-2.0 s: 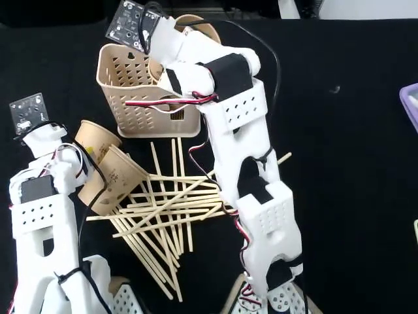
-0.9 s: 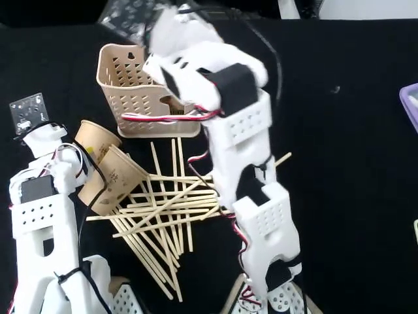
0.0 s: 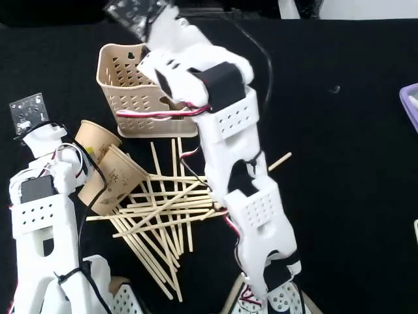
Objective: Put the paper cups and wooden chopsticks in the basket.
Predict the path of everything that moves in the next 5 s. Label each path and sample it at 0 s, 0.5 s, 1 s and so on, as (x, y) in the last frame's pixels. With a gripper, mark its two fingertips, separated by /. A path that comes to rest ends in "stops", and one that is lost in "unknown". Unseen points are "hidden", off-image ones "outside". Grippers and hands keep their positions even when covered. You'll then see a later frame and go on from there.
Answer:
brown paper cup: (113, 181) (113, 181) (113, 181) (113, 181) (114, 182) (114, 184) (115, 185) (117, 185) (118, 186) (113, 186) (93, 190)
wooden chopstick: (174, 223) (174, 223) (174, 223) (174, 223) (175, 225) (175, 228) (175, 229) (175, 231) (176, 232) (180, 241) (186, 254)
wooden chopstick: (148, 215) (148, 215) (148, 215) (148, 215) (148, 215) (148, 216) (148, 216) (148, 217) (148, 218) (148, 220) (148, 224)
wooden chopstick: (180, 207) (180, 207) (180, 207) (180, 207) (179, 208) (179, 209) (179, 210) (179, 210) (179, 211) (180, 212) (181, 215)
wooden chopstick: (188, 204) (188, 204) (188, 204) (188, 204) (188, 205) (188, 206) (188, 207) (188, 208) (189, 209) (190, 210) (191, 213)
left gripper: (85, 165)/(93, 161) (85, 165)/(93, 161) (84, 166)/(93, 161) (82, 166)/(93, 161) (93, 173)/(113, 166) (104, 179)/(132, 172) (111, 183)/(143, 175) (110, 184)/(143, 174) (110, 184)/(142, 173) (108, 183)/(129, 173) (81, 184)/(91, 177)
right gripper: (150, 51)/(171, 39) (168, 41)/(191, 30) (197, 107)/(217, 96) (226, 173)/(244, 162) (224, 181)/(239, 172) (223, 190)/(234, 182) (222, 195)/(231, 188) stops

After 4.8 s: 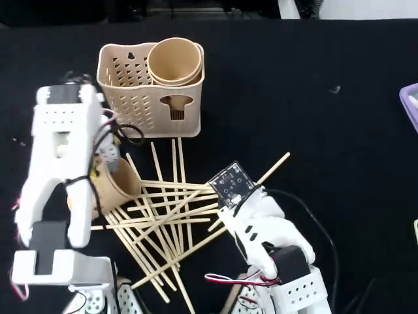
brown paper cup: (106, 188) (73, 193) (80, 110) (139, 49) (175, 42) (175, 47) (174, 53) (174, 57) stops
left gripper: (103, 181)/(115, 173) (47, 188)/(56, 184) (58, 125)/(67, 117) (118, 72)/(126, 63) (152, 66)/(159, 58) (154, 67)/(162, 59) (150, 68)/(175, 56) (155, 78)/(183, 67) (141, 85)/(167, 77) (82, 128)/(110, 121) (68, 135)/(96, 128)

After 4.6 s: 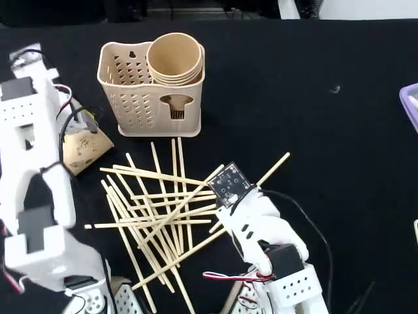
brown paper cup: (81, 145) (81, 145) (81, 145) (81, 145) (81, 156) (82, 167) (82, 177) (82, 177) (82, 177) (83, 181) (74, 184)
left gripper: (69, 139)/(97, 132) (67, 134)/(96, 128) (66, 129)/(95, 123) (65, 124)/(94, 118) (53, 133)/(79, 128) (40, 143)/(64, 138) (27, 152)/(50, 148) (40, 157)/(75, 145) (51, 161)/(95, 143) (57, 169)/(94, 151) (44, 173)/(66, 161)

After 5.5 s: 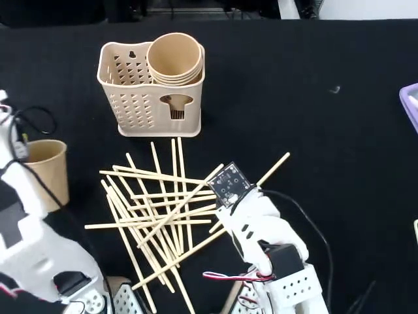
brown paper cup: (46, 175) (29, 198) (22, 214) (22, 224) (22, 224) (22, 223) (3, 218) hidden (122, 38) (162, 52) (170, 47)
left gripper: (14, 169)/(25, 162) (4, 197)/(11, 191) (1, 218)/(11, 211) (4, 230)/(14, 223) (0, 233)/(7, 228) (8, 234)/(17, 227) (0, 230)/(0, 225) outside (101, 64)/(110, 56) (144, 72)/(152, 65) (151, 60)/(164, 51)

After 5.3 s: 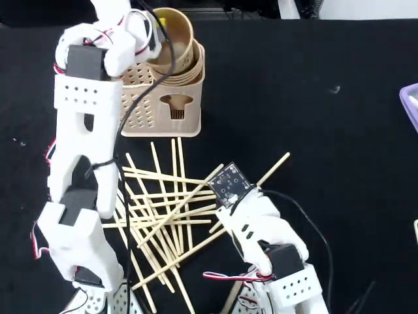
brown paper cup: (169, 41) (171, 47) (173, 53) stops
wooden chopstick: (180, 206) (180, 206) (180, 206) (180, 206) (180, 206) (180, 206) (184, 195) (183, 184) (199, 181) (236, 184) (230, 158)
wooden chopstick: (250, 192) (250, 192) (250, 192) (250, 192) (250, 192) (250, 192) (250, 192) (255, 198) (259, 201) stops
wooden chopstick: (187, 201) (187, 201) (187, 201) (187, 201) (187, 201) (187, 201) (187, 199) (188, 189) (206, 185) (246, 190) (249, 197)
left gripper: (149, 50)/(167, 39) (98, 76)/(115, 67) (48, 103)/(64, 95) (78, 177)/(86, 172) (91, 202)/(98, 198) (95, 211)/(101, 206) stops
right gripper: (220, 195)/(229, 188) (221, 196)/(230, 189) (222, 197)/(232, 190) (226, 208)/(237, 193) (209, 214)/(218, 190) (187, 215)/(195, 183) (183, 205)/(188, 182) (189, 194)/(193, 180) (208, 188)/(210, 181) (242, 190)/(245, 184) (231, 160)/(235, 154)

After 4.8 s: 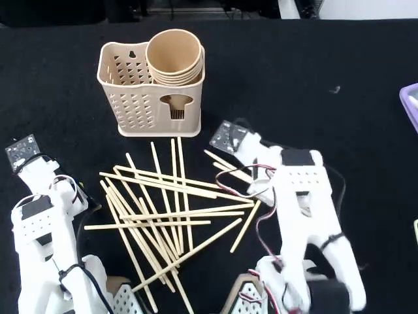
wooden chopstick: (255, 183) (193, 122) (132, 61) (111, 45) (117, 60) (121, 70) stops
wooden chopstick: (187, 255) (187, 256) (187, 257) (189, 260) (193, 265) (195, 269) (195, 269) (195, 269) (191, 265) stops
wooden chopstick: (148, 224) (148, 224) (148, 224) (148, 224) (148, 224) (148, 224) (148, 224) (148, 224) (148, 217) (148, 214) (148, 214)
wooden chopstick: (266, 190) (224, 206) (182, 222) (187, 238) (224, 253) (248, 264) stops
wooden chopstick: (182, 216) (182, 216) (182, 217) (182, 217) (182, 217) (182, 217) (182, 217) (182, 217) (184, 204) (184, 200) (183, 207)
wooden chopstick: (192, 213) (192, 213) (192, 214) (192, 214) (192, 214) (192, 214) (192, 214) (192, 214) (192, 204) (192, 202) (192, 209)
right gripper: (261, 189)/(264, 183) (188, 115)/(193, 110) (115, 41)/(122, 36) (90, 18)/(102, 11) (98, 27)/(115, 19) (132, 68)/(150, 55) (220, 169)/(227, 148) (229, 211)/(233, 184) (212, 207)/(216, 182) (191, 196)/(196, 178) (185, 186)/(187, 177)

